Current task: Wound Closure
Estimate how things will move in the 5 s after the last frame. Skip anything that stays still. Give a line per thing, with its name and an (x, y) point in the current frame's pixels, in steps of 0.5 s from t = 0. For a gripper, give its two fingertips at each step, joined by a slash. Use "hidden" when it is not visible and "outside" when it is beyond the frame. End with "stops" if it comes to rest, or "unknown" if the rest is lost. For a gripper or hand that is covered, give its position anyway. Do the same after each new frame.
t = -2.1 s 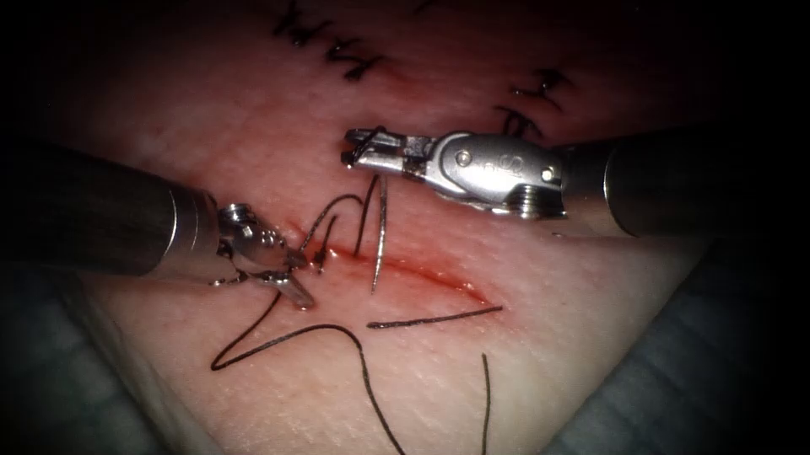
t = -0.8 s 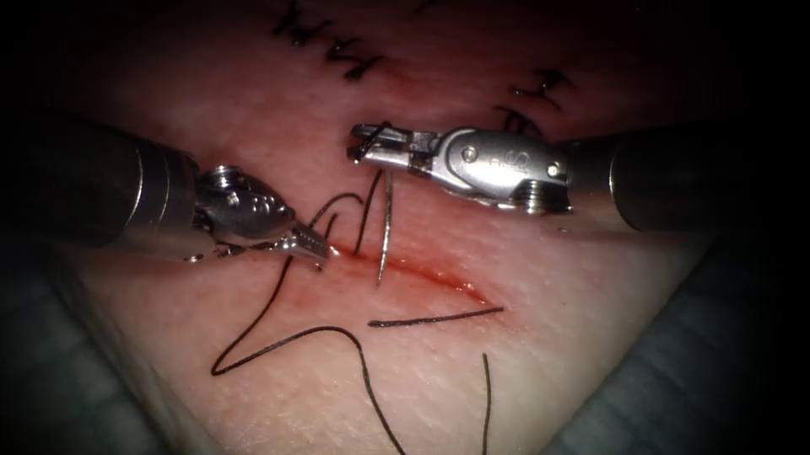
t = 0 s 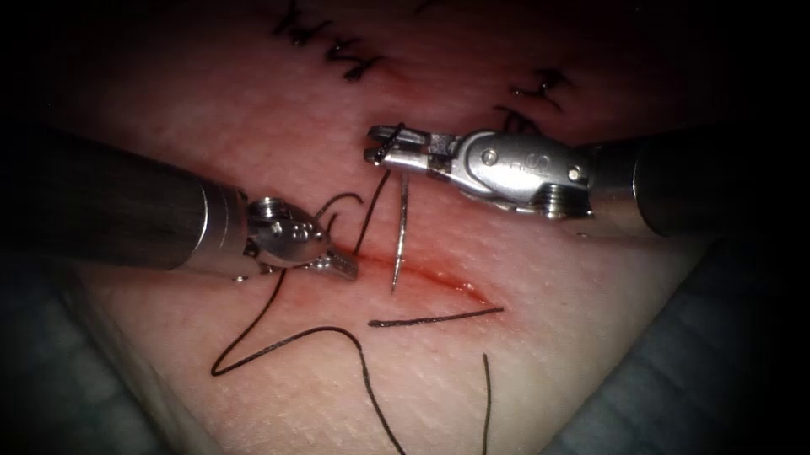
curved suture needle: (401, 214) (400, 221) (394, 231) (385, 206) (375, 206) (358, 214) (340, 220) (344, 219) (358, 223) (364, 217) (364, 206)
black suture thread: (311, 298) (309, 296) (301, 286) (288, 284) (279, 285) (281, 288) (285, 292) (292, 296) (300, 292) (303, 289) (302, 285)
left gripper: (357, 265)/(353, 277) (367, 265)/(362, 277) (363, 248)/(358, 257) (351, 242)/(342, 263) (344, 235)/(335, 267) (338, 226)/(330, 270) (332, 215)/(323, 273) (310, 214)/(301, 267) (312, 255)/(308, 297) (320, 291)/(320, 318) (314, 312)/(314, 337)
right gripper: (368, 131)/(364, 154) (367, 139)/(362, 163) (361, 149)/(356, 172) (358, 132)/(352, 155) (352, 139)/(345, 161) (336, 157)/(329, 178) (319, 173)/(311, 193) (321, 173)/(315, 191) (347, 172)/(338, 192) (357, 155)/(348, 174) (360, 137)/(350, 153)

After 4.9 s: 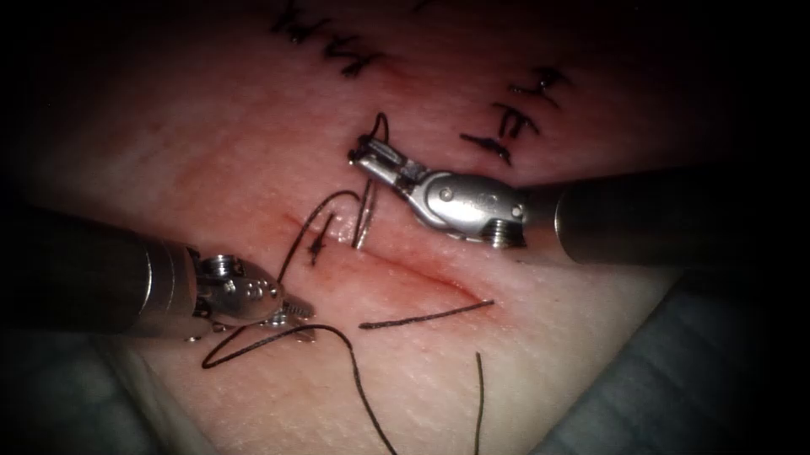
curved suture needle: (364, 207) (361, 200) (361, 197) (361, 195) (355, 197) (351, 203) (345, 211) (335, 219) (325, 227) (338, 219) (351, 207)
right gripper: (361, 140)/(351, 157) (358, 124)/(348, 138) (355, 125)/(346, 136) (351, 128)/(343, 138) (343, 141)/(336, 150) (337, 156)/(331, 163) (326, 175)/(322, 182) (319, 197)/(316, 203) (316, 220)/(312, 227) (333, 211)/(328, 220) (355, 186)/(336, 217)

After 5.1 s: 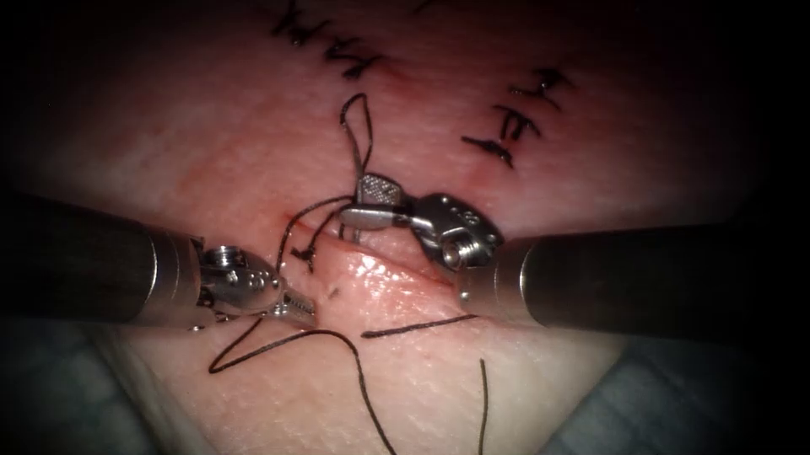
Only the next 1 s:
right gripper: (359, 181)/(338, 216) (356, 151)/(329, 194) (338, 131)/(314, 172)

